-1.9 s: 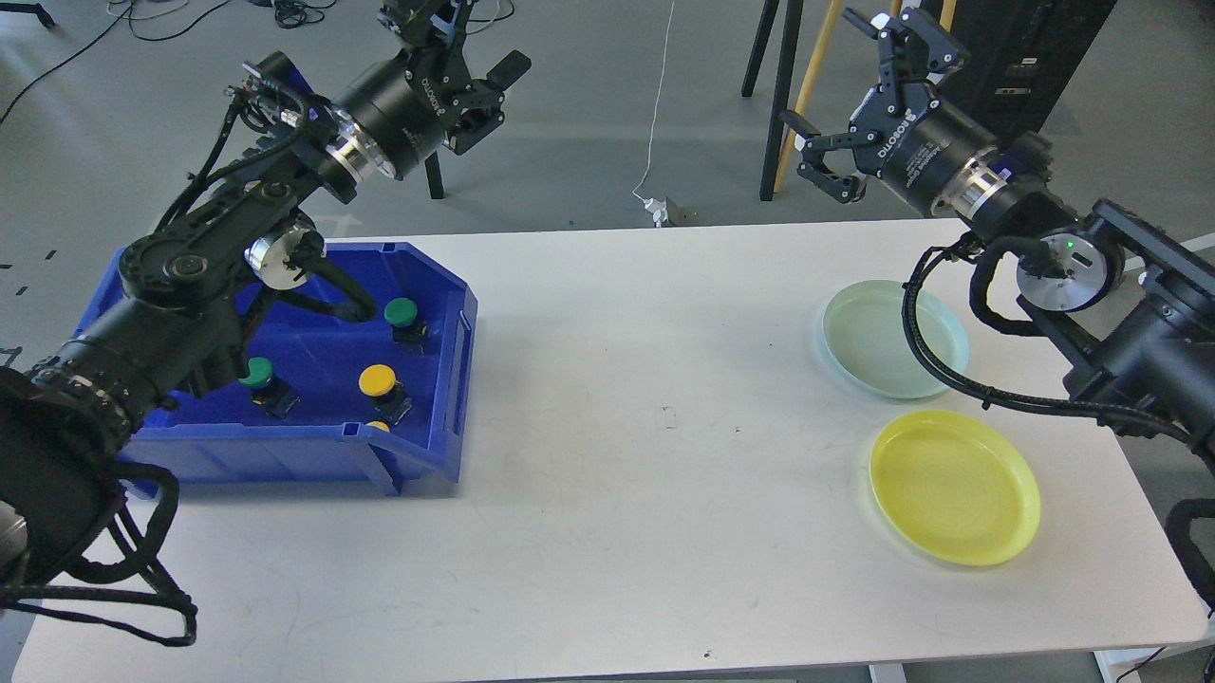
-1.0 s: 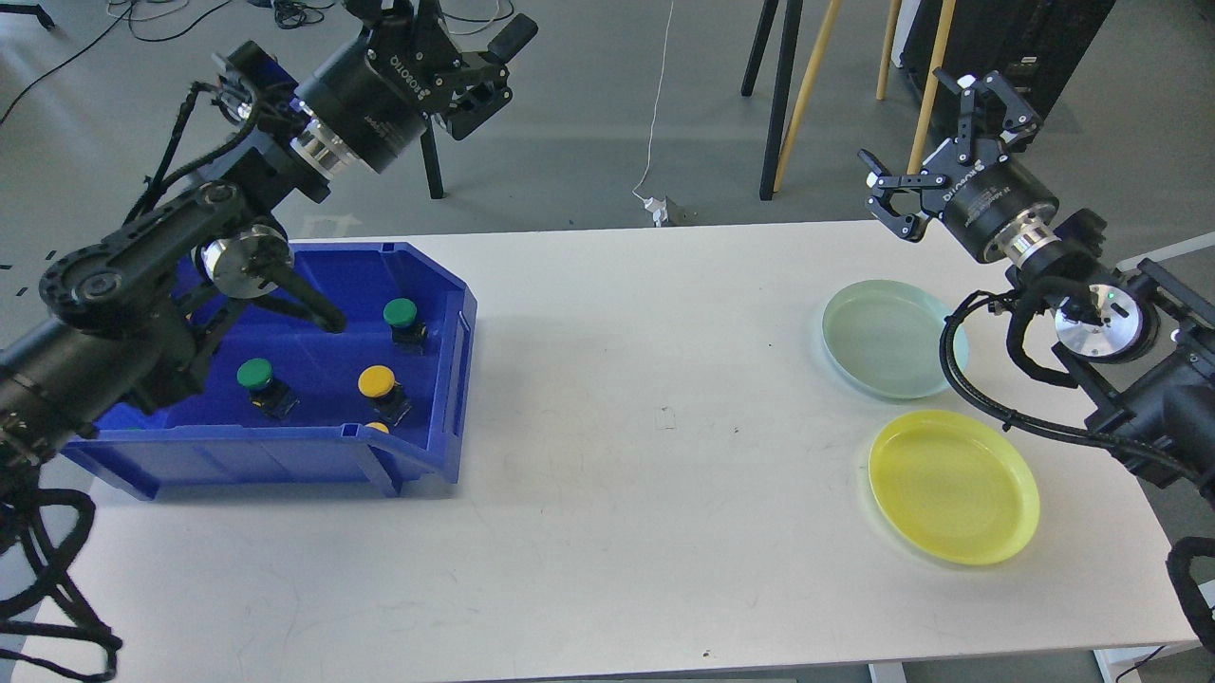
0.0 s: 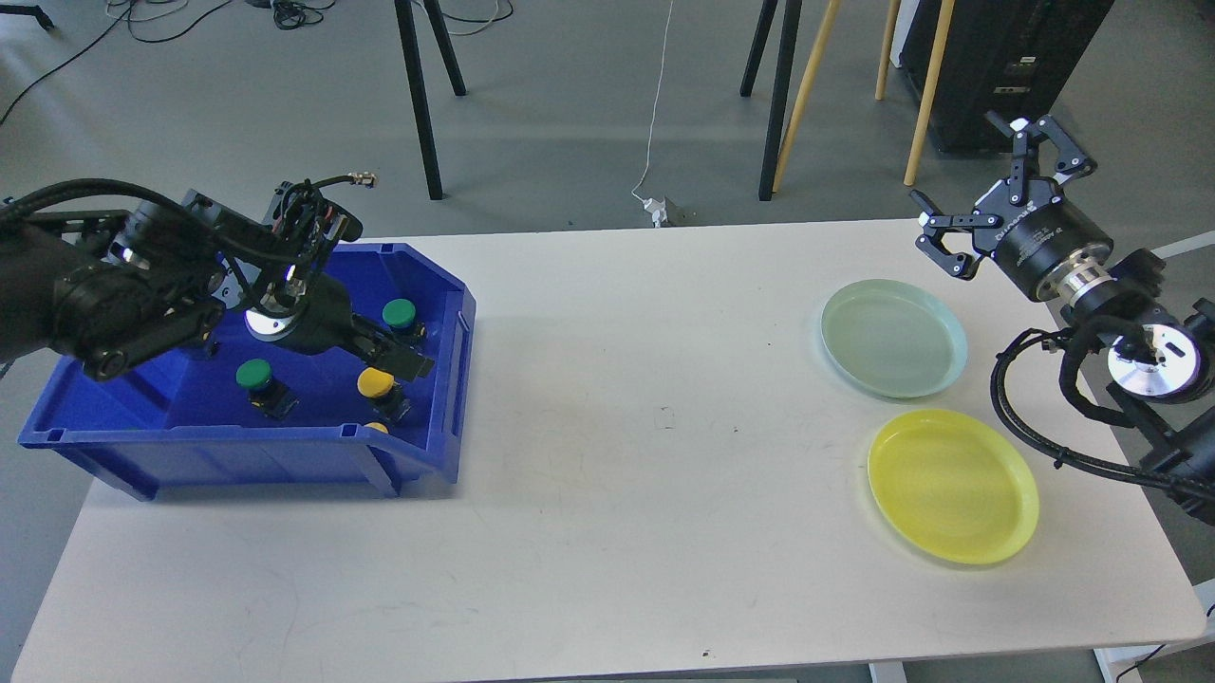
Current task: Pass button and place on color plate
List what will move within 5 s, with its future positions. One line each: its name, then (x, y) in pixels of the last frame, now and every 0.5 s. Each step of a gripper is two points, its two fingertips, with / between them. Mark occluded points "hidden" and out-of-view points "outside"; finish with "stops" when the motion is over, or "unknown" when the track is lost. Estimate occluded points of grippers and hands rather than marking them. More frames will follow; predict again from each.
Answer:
yellow push button: (383, 391) (383, 391) (383, 390) (382, 389) (374, 388) (463, 270) (622, 181) (733, 190) stops
robot's left gripper: (413, 367)/(359, 335) (403, 386)/(349, 355) (386, 395)/(347, 372) (379, 391)/(347, 372) (364, 378)/(362, 377) (399, 266)/(397, 264) (666, 144)/(665, 147) (718, 198)/(716, 201) stops
robot's right gripper: (988, 116)/(918, 188) (973, 119)/(903, 191) (974, 126)/(904, 197) (978, 133)/(908, 203) (978, 145)/(909, 215) (983, 149)/(913, 217) (976, 146)/(905, 230) (911, 138)/(850, 227) (800, 136)/(760, 225) (770, 150)/(747, 205) (726, 180)/(724, 188)

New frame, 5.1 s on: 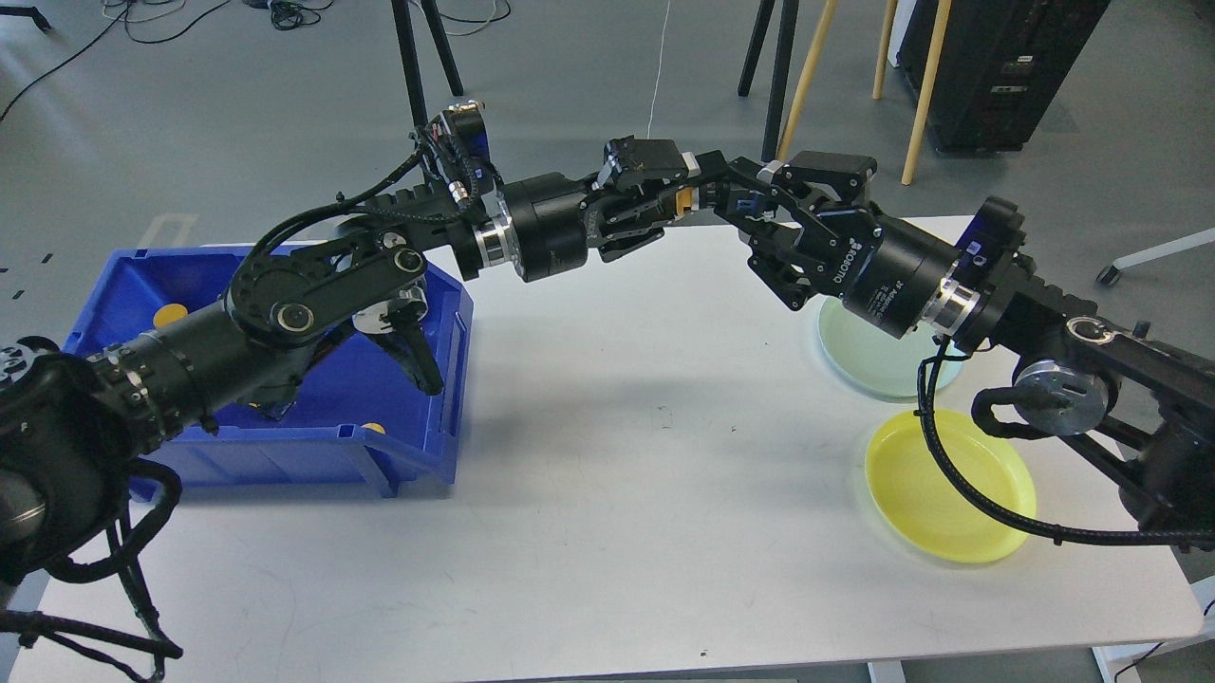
yellow push button: (731, 193) (754, 188) (933, 378) (980, 459) (999, 493) stops
green push button: (264, 387) (264, 387) (264, 387) (264, 387) (264, 387) (264, 387) (264, 387) (264, 390) (280, 386) (454, 297) (628, 207)
robot's left gripper: (712, 194)/(710, 199) (704, 164)/(685, 218) (699, 161)/(683, 217) (512, 80)/(487, 131) (318, 308)/(261, 280) (266, 394)/(207, 371) (270, 396)/(214, 378) (264, 382)/(238, 375) (250, 383)/(245, 381) (335, 280)/(331, 280) (602, 194)/(601, 198)
robot's right gripper: (726, 181)/(725, 185) (757, 182)/(757, 183) (928, 361)/(927, 362) (1032, 457)/(953, 497) (1103, 245)/(1002, 290) (1113, 172)/(1007, 225) (1107, 179)/(1001, 232) (1101, 177)/(996, 231) (1107, 179)/(1002, 234) (1106, 178)/(1002, 235) (954, 190)/(903, 269)

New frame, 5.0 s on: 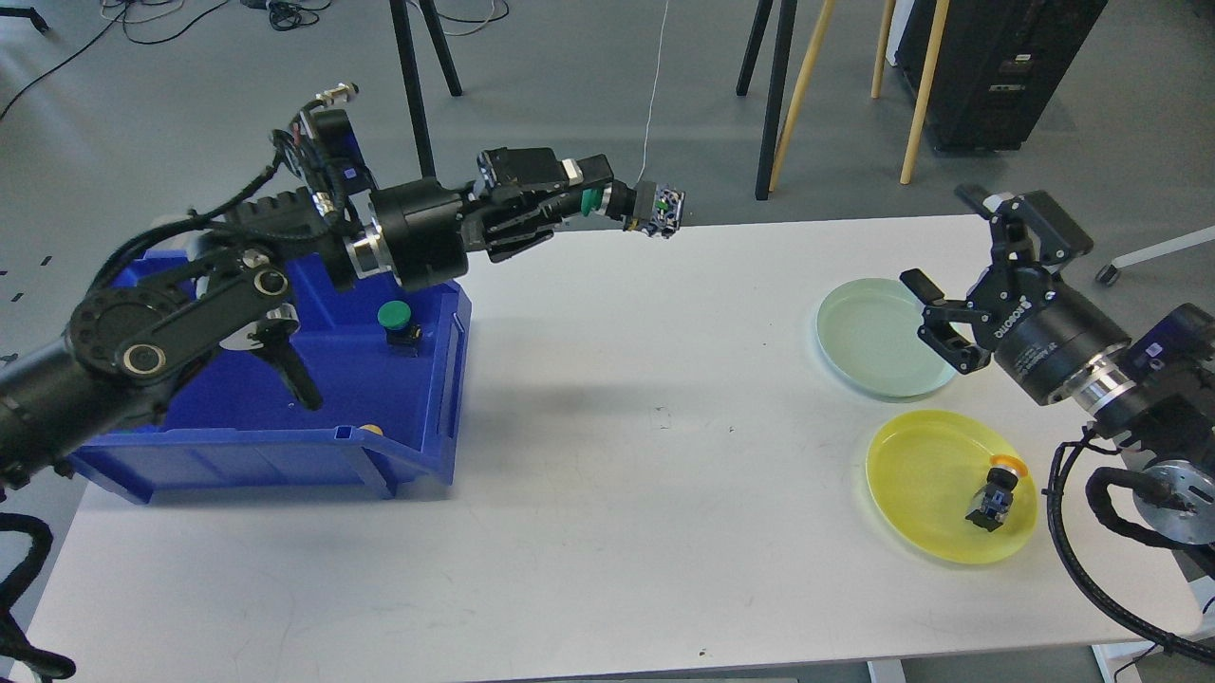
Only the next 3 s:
green push button: (632, 205) (674, 241) (674, 239) (673, 240) (707, 258) (813, 310) (897, 354)
robot's left gripper: (605, 196)/(603, 200) (641, 234)/(640, 238) (642, 232)/(641, 237) (641, 231)/(640, 236) (641, 229)/(636, 248) (624, 205)/(619, 262) (624, 204)/(620, 262)
robot's right gripper: (947, 191)/(898, 269) (775, 189)/(760, 265) (695, 199)/(689, 268) (667, 213)/(663, 252) (669, 225)/(669, 226) (750, 208)/(750, 208) (919, 332)/(888, 380)

